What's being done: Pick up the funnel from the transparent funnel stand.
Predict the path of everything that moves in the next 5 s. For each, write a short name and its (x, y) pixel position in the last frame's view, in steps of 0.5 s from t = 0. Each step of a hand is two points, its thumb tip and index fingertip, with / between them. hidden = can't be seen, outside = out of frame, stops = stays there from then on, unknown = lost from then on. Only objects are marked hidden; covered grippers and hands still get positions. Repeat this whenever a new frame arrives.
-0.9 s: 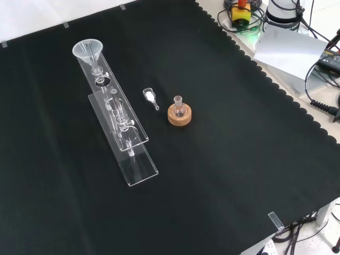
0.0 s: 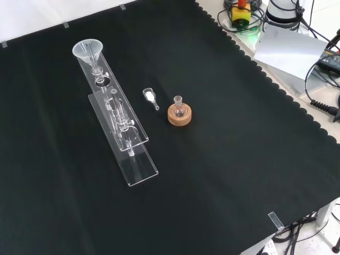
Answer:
five-fingered robot hand: outside outside outside outside outside (116, 13)/(75, 6) (114, 27)/(69, 23) (109, 38)/(64, 36) (108, 44)/(62, 43) (109, 47)/(62, 47) (110, 50)/(63, 51)

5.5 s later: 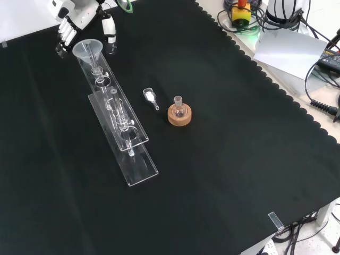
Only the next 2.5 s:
translucent plastic funnel: (89, 52) (89, 52) (89, 52) (89, 52) (91, 50) (90, 39)
five-fingered robot hand: (111, 53)/(63, 56) (111, 53)/(64, 57) (111, 54)/(65, 59) (110, 56)/(67, 61) (113, 54)/(72, 57) (110, 44)/(69, 45)

